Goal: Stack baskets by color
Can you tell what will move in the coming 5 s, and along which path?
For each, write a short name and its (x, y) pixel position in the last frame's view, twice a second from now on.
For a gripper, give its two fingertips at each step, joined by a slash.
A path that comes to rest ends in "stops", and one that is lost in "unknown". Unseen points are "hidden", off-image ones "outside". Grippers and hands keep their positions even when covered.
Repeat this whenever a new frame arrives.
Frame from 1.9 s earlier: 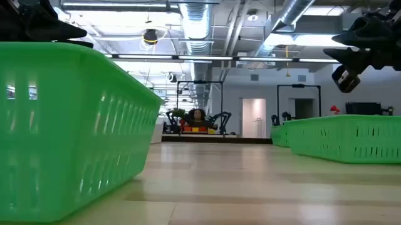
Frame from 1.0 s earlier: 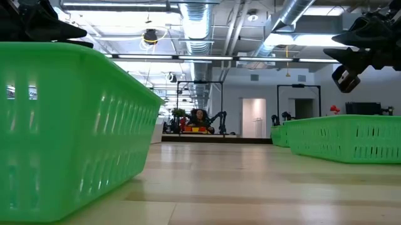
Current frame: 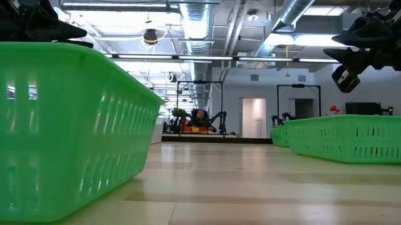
robot's left gripper: (92, 45)/(87, 36) (95, 48)/(92, 39) (97, 44)/(94, 35) (97, 29)/(92, 9) (98, 36)/(94, 14) (98, 40)/(95, 19) (98, 41)/(95, 19) (98, 42)/(96, 21) (98, 43)/(96, 23) (98, 45)/(96, 25) (98, 46)/(97, 26)
robot's right gripper: (332, 41)/(324, 54) (318, 46)/(313, 58) (313, 30)/(310, 42) (320, 29)/(322, 38) (357, 91)/(358, 90) outside outside (389, 118)/outside (394, 140)/outside (384, 126)/(385, 126) (333, 73)/(333, 73)

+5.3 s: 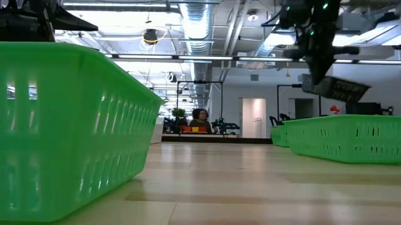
black plastic basket: (335, 89) (323, 104) (311, 120) (299, 136) stops
green plastic basket: (293, 136) (281, 136) (269, 136) (256, 136) stops
robot's left gripper: (98, 50)/(97, 30) (98, 58)/(98, 39) (98, 59)/(98, 40) (98, 59)/(98, 40) (98, 59)/(98, 40) (98, 59)/(98, 39) (98, 60)/(98, 39) (98, 60)/(98, 40) (97, 60)/(98, 41) stops
robot's right gripper: (316, 85)/(317, 85) (319, 113)/(319, 113) (301, 129)/(302, 129) (277, 127)/(279, 127) (276, 119)/(284, 119) (319, 74)/(332, 77) outside outside outside outside outside

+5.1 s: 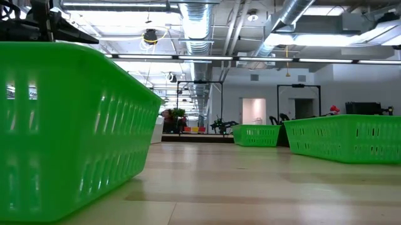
black plastic basket: hidden hidden (338, 49) (304, 46) (288, 69) (288, 90) (292, 109) (293, 117) (294, 124) (296, 133) (296, 133)
robot's right gripper: outside outside (351, 29)/(351, 30) (313, 34)/(313, 34) (301, 63)/(301, 63) (302, 93)/(302, 93) (303, 102)/(303, 102) (305, 103)/(305, 103) (304, 112)/(304, 112) (303, 122)/(307, 124) (296, 115)/(303, 119)

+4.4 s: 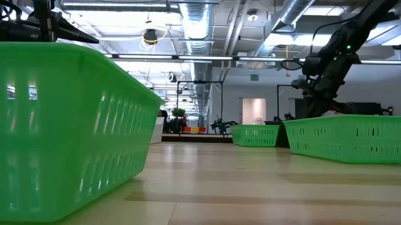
green plastic basket: (351, 138) (351, 138) (351, 138) (351, 138) (351, 138) (351, 138) (351, 138) (352, 138) (326, 113) (281, 83) (256, 92)
robot's right gripper: (305, 122)/(307, 123) (298, 119)/(304, 122) (305, 96)/(312, 100) (327, 76)/(335, 81) (361, 80)/(373, 84) (363, 116)/(385, 115) (354, 130)/(371, 133) (361, 143)/(367, 143) (336, 120)/(337, 120) (281, 93)/(281, 93) (261, 96)/(261, 96)

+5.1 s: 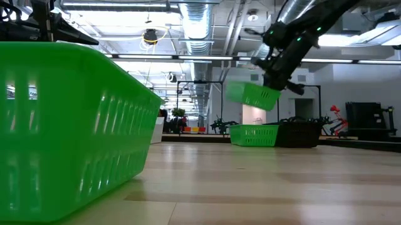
green plastic basket: (253, 96) (246, 109) (251, 113) (249, 115) (249, 117) (249, 119) (250, 125) (250, 133) stops
robot's right gripper: (258, 101)/(259, 101) (252, 113)/(253, 113) (259, 114)/(259, 114) (257, 119)/(258, 119) (257, 119)/(258, 120) (258, 120)/(261, 121) (256, 119)/(262, 121) (254, 113)/(263, 116) (241, 108)/(250, 113) (176, 56)/(182, 69) (100, 71)/(110, 85)

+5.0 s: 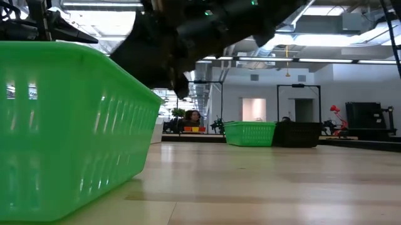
green plastic basket: (60, 128) (60, 128) (65, 129) (71, 129) (128, 84) (218, 67) (250, 90) (246, 113) (246, 119) (246, 121) (246, 123)
robot's right gripper: (100, 71)/(110, 85) (66, 72)/(81, 85) (70, 87)/(86, 100) (92, 130)/(99, 133) (135, 92)/(135, 92) (237, 64)/(238, 65) (260, 95)/(261, 95) (255, 118)/(255, 118) (256, 116)/(256, 116) (253, 127)/(254, 127) (256, 127)/(257, 127)

